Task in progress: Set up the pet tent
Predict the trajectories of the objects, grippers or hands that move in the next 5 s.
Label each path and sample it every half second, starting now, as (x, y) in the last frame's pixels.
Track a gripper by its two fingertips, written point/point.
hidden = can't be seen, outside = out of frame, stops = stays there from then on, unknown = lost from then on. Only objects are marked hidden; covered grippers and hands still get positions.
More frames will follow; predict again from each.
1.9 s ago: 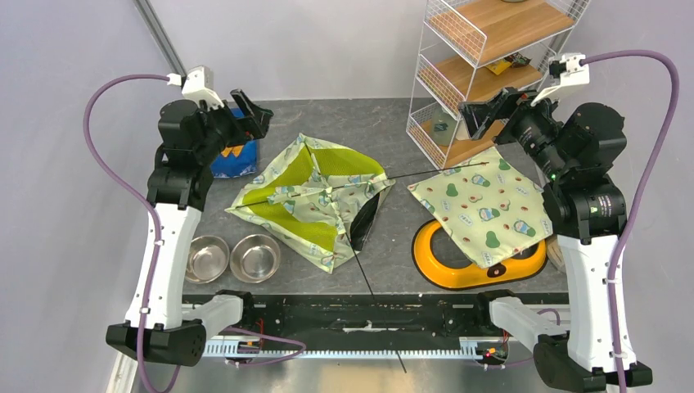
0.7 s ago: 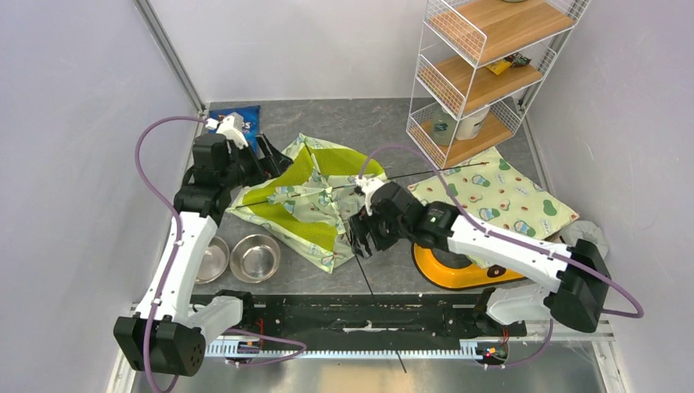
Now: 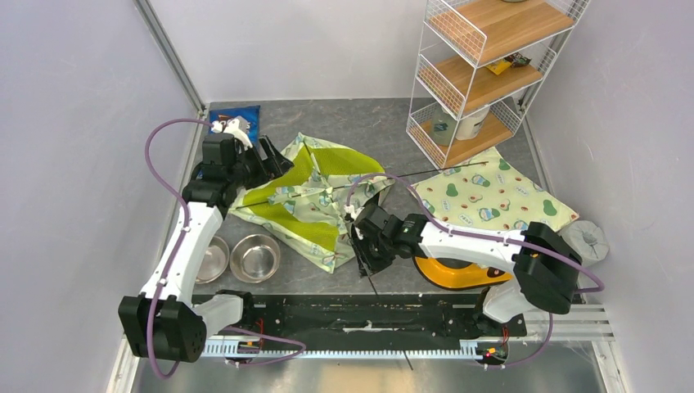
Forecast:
green patterned pet tent with black poles: (314, 201) (314, 193) (327, 176) (336, 164) (346, 151) (346, 151) (346, 151) (340, 146) (339, 139) (341, 148) (347, 151)
robot's left gripper: (269, 173)/(291, 164) (269, 173)/(290, 163) (269, 172)/(290, 163) (270, 173)/(291, 162) (272, 172)/(292, 162) (273, 173)/(293, 162) (277, 188)/(295, 178) stops
robot's right gripper: (360, 276)/(366, 272) (362, 265)/(362, 265) (364, 244)/(364, 244) (363, 219)/(363, 219) (351, 211)/(358, 213) (347, 233)/(368, 234) (356, 291)/(365, 290) (355, 279)/(355, 279) (341, 259)/(341, 259) (351, 274)/(351, 274) (350, 274)/(350, 274)

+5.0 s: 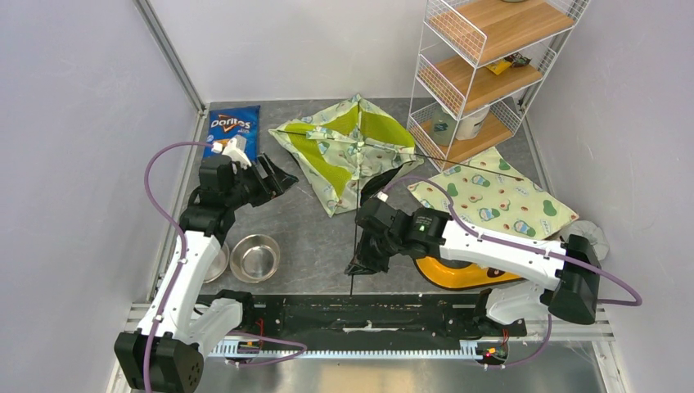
green patterned pet tent with black poles: (347, 151) (340, 133) (332, 116) (333, 103) (335, 98) (341, 113) (343, 130) (345, 144) (346, 148) (346, 135) (347, 118)
robot's left gripper: (277, 188)/(296, 179) (276, 188)/(295, 179) (277, 183)/(296, 173) (284, 162)/(303, 158) (284, 139)/(304, 143) (275, 132)/(297, 137) (276, 141)/(297, 145) (276, 143)/(297, 146) (276, 148)/(297, 150) (279, 158)/(299, 158) (300, 200)/(317, 196)
robot's right gripper: (348, 273)/(348, 273) (337, 252)/(337, 252) (331, 217)/(331, 217) (340, 198)/(340, 198) (351, 194)/(351, 194) (384, 225)/(384, 225) (396, 246)/(396, 246) (402, 264)/(402, 264) (404, 269)/(404, 269) (403, 269)/(403, 269) (391, 245)/(391, 245)

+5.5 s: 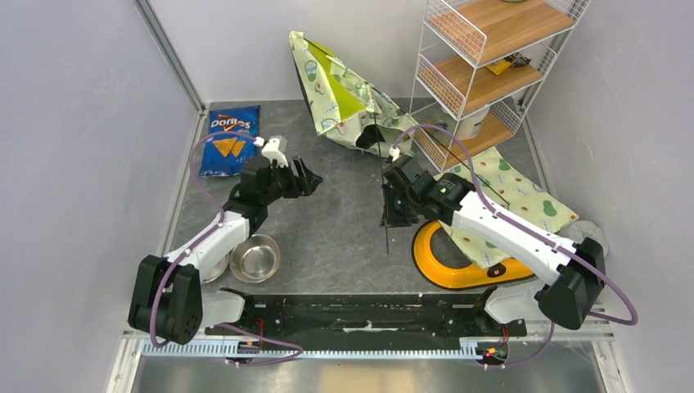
green patterned pet tent with black poles: (347, 100) (347, 100) (347, 99) (350, 97) (350, 94) (355, 88) stops
robot's left gripper: (303, 179)/(321, 178) (311, 147)/(327, 150) (319, 129)/(335, 133) (329, 126)/(329, 126) (331, 131)/(331, 131) (331, 132)/(331, 132) (325, 147)/(325, 147) (322, 152)/(322, 152) stops
robot's right gripper: (383, 224)/(383, 224) (382, 223)/(382, 223) (382, 222)/(382, 222) (381, 221)/(381, 221) (357, 202)/(357, 202) (330, 166)/(330, 166) (325, 148)/(325, 148) (322, 139)/(322, 139) (318, 139)/(318, 139) (319, 141)/(325, 143) (314, 151)/(318, 152)

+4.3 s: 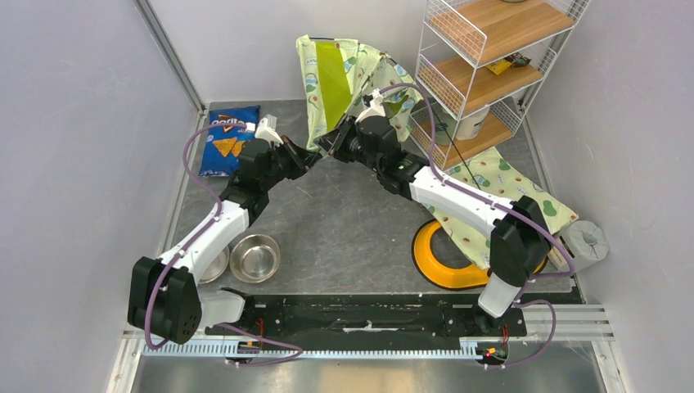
robot's right gripper: (318, 140)/(320, 141) (317, 145)/(324, 147) (313, 154)/(313, 154) (319, 150)/(319, 150) (324, 139)/(324, 139) (325, 129)/(325, 129) (323, 121)/(323, 121) stops

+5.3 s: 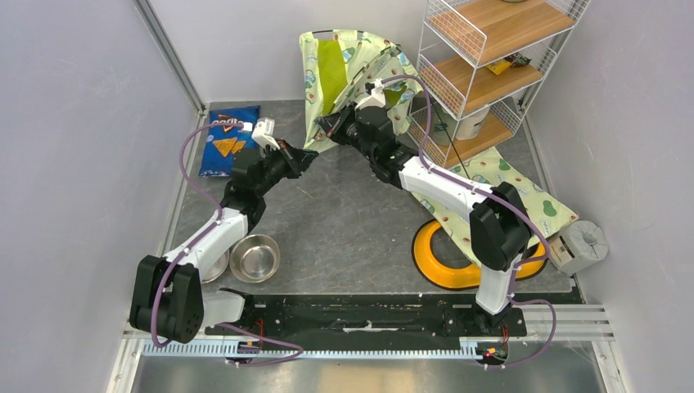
green patterned pet tent with black poles: (357, 84) (356, 84) (356, 84) (355, 84) (354, 86) (352, 89) (349, 90) (349, 105) (348, 121) (348, 131) (348, 131)
robot's left gripper: (315, 153)/(315, 153) (315, 153)/(315, 153) (315, 154)/(315, 154) (315, 154)/(315, 154) (316, 156)/(316, 156) (316, 156)/(316, 156) (317, 160)/(317, 160) (305, 167)/(312, 167) (282, 169)/(297, 167) (276, 170)/(298, 166) (308, 167)/(323, 169)
robot's right gripper: (321, 118)/(321, 118) (320, 120)/(320, 120) (321, 121)/(321, 121) (322, 121)/(322, 121) (316, 126)/(316, 126) (314, 128)/(314, 128) (310, 135)/(310, 135) (315, 150)/(315, 150) (315, 178)/(323, 178) (325, 178)/(343, 178) (373, 146)/(393, 149)

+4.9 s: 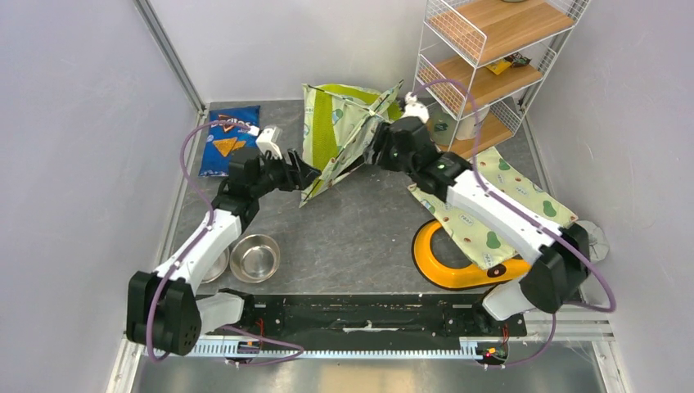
green patterned pet tent with black poles: (348, 131) (348, 131) (344, 128) (343, 127) (334, 127) (328, 122) (326, 118) (329, 129) (327, 129) (326, 120) (326, 115)
robot's left gripper: (303, 170)/(320, 171) (331, 153)/(345, 158) (332, 145)/(342, 149) (338, 143)/(338, 143) (327, 145)/(327, 145) (313, 138)/(313, 138) (307, 133)/(307, 133) (303, 113)/(315, 129) (279, 98)/(305, 112) (269, 109)/(297, 114) (262, 119)/(290, 122)
robot's right gripper: (365, 152)/(384, 155) (400, 146)/(422, 149) (408, 149)/(431, 151) (406, 148)/(430, 149) (409, 153)/(439, 150) (403, 190)/(428, 184) (402, 209)/(402, 209) (386, 204)/(386, 204) (369, 195)/(369, 195) (345, 164)/(345, 164) (332, 134)/(332, 134)

